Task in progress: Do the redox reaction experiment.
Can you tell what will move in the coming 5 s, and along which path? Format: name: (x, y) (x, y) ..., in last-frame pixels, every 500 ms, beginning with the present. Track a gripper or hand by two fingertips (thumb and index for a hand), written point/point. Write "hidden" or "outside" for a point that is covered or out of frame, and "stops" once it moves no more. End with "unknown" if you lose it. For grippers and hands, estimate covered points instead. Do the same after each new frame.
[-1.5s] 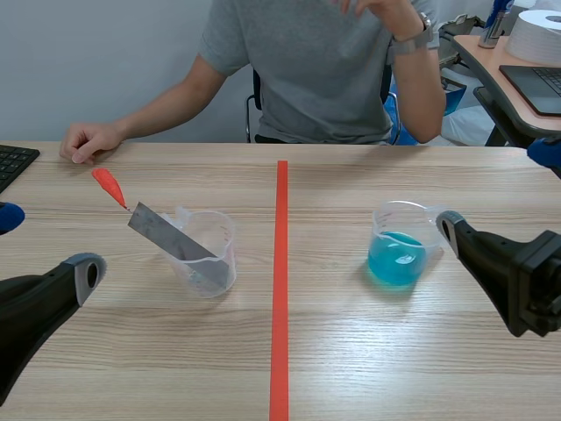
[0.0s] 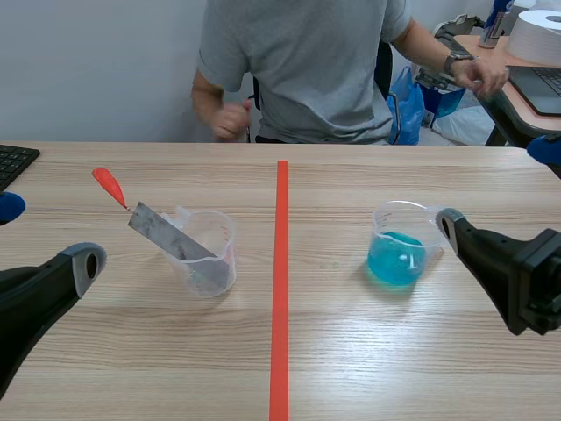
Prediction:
hand on the right: (474, 88)/(480, 95) (490, 85)/(506, 84) (505, 83)/(531, 73) (511, 81)/(541, 68) (510, 81)/(541, 68) (511, 81)/(542, 68) (512, 81)/(545, 73) (514, 82)/(544, 78) stops
robot's left gripper: (13, 205)/(85, 244) outside/(31, 277) outside outside outside outside outside outside stops
robot's right gripper: (446, 220)/(529, 156) (446, 219)/(529, 155) (443, 162)/(530, 98) (418, 167)/(501, 102) (411, 158)/(493, 93) (411, 157)/(494, 93) (363, 183)/(439, 116) (222, 197)/(313, 129) (110, 214)/(217, 149) (40, 223)/(147, 163) (9, 216)/(111, 162)

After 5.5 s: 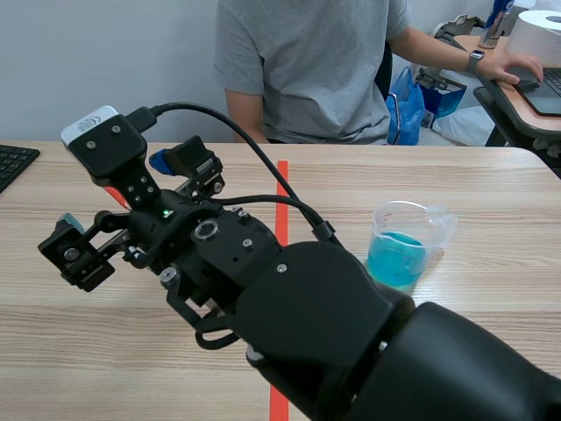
metal strip with red clip: (168, 237) (168, 237) (168, 237) (168, 237) (166, 237) (163, 237) (160, 237) (140, 205) (156, 185) (162, 161) (194, 133)
hand on the right: (517, 82)/(541, 79) (518, 82)/(541, 79) (518, 82)/(541, 79) (516, 80)/(530, 82) (514, 80)/(528, 83) (512, 79)/(526, 83) (510, 79)/(524, 83) (511, 81)/(534, 84) stops
robot's right gripper: (74, 214)/(151, 163) (79, 188)/(155, 144) (107, 183)/(167, 149) (95, 195)/(150, 163) (92, 184)/(145, 153) (91, 199)/(123, 178) (108, 191)/(110, 189) (93, 152)/(95, 151) (119, 124)/(121, 123) (117, 96)/(119, 95) (158, 50)/(160, 49)

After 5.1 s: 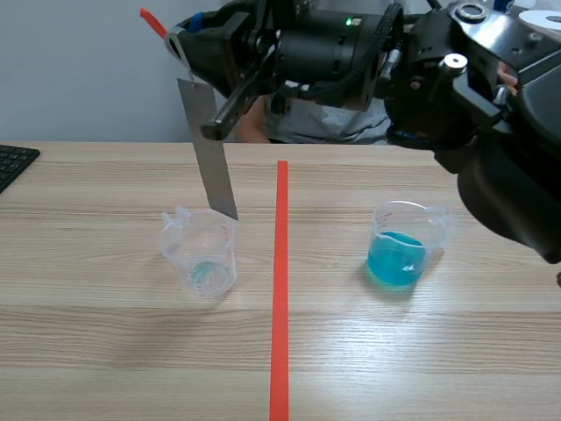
metal strip with red clip: (202, 127) (293, 93) (369, 69) (415, 72) (418, 109) (429, 117) (431, 114) (431, 111) (429, 107) (428, 103) (425, 98)
robot's left gripper: outside outside outside outside outside outside outside outside outside (2, 363)/(2, 363) (171, 272)/(171, 272)
robot's right gripper: (174, 42)/(175, 41) outside outside outside (428, 24)/(429, 23) (435, 34)/(436, 33) (435, 37)/(436, 36) (436, 33)/(437, 32) (436, 31)/(437, 30) (437, 21)/(438, 19) (438, 14)/(439, 12)

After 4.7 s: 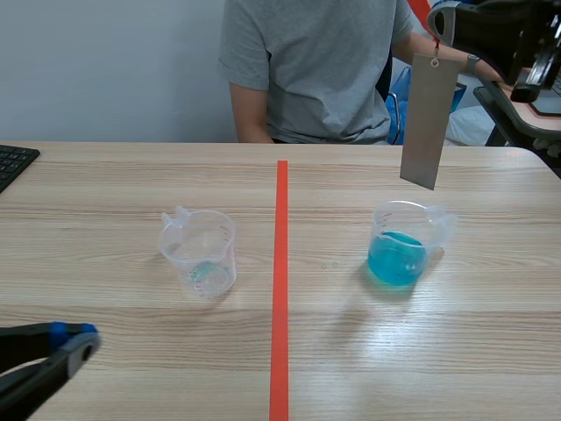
metal strip with red clip: (427, 102) (424, 96) (422, 89) (421, 89) (415, 86) (414, 85) (415, 84) (415, 84) (415, 84) (414, 89) (414, 89)
robot's left gripper: (90, 336)/(90, 336) (200, 233)/(200, 233) (269, 191)/(269, 191) (297, 158)/(297, 158) (348, 152)/(348, 152) (362, 147)/(362, 147) (352, 153)/(352, 153) (354, 152)/(354, 152) (348, 161)/(348, 161) (315, 190)/(315, 190) (228, 217)/(228, 217)
robot's right gripper: (438, 18)/(438, 17) (438, 10)/(439, 9) (433, 1)/outside (433, 0)/outside outside outside outside outside outside outside outside

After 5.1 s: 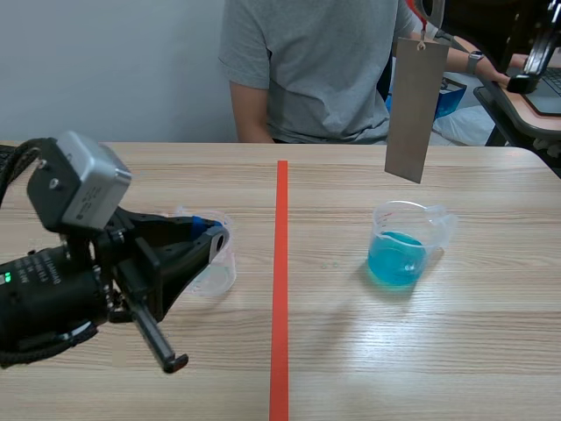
metal strip with red clip: (414, 89) (414, 89) (416, 106) (414, 128) (416, 147) (419, 162) (417, 180) (419, 199) (415, 210) stops
robot's left gripper: (220, 229)/(220, 229) (184, 289)/(184, 289) (177, 308)/(177, 308) stops
robot's right gripper: outside outside outside (421, 56)/(421, 55) (433, 75)/(433, 74) (433, 92)/(433, 92) (427, 117)/(428, 116) (427, 145)/(428, 144) (424, 158)/(425, 157) stops

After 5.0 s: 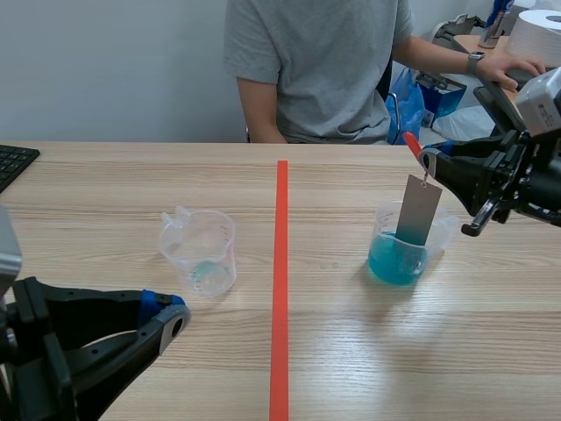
metal strip with red clip: (415, 210) (415, 210) (416, 205) (409, 180) (413, 147) (415, 110) (416, 93) (420, 90) (423, 86) stops
robot's left gripper: (177, 309)/(177, 309) (177, 309)/(177, 309) (177, 309)/(177, 309) (177, 309)/(177, 309) (177, 309)/(177, 309) (177, 309)/(177, 309) (177, 310)/(177, 310) (171, 304)/(171, 304) (158, 214)/(158, 214) (235, 185)/(235, 185) (302, 153)/(302, 153)
robot's right gripper: (425, 158)/(426, 157) (425, 157)/(426, 156) (426, 151)/(427, 150) (413, 126)/(414, 125) (430, 85)/(431, 84) (427, 35)/(428, 33) (438, 9)/(439, 7) (440, 4)/(441, 3) outside outside outside

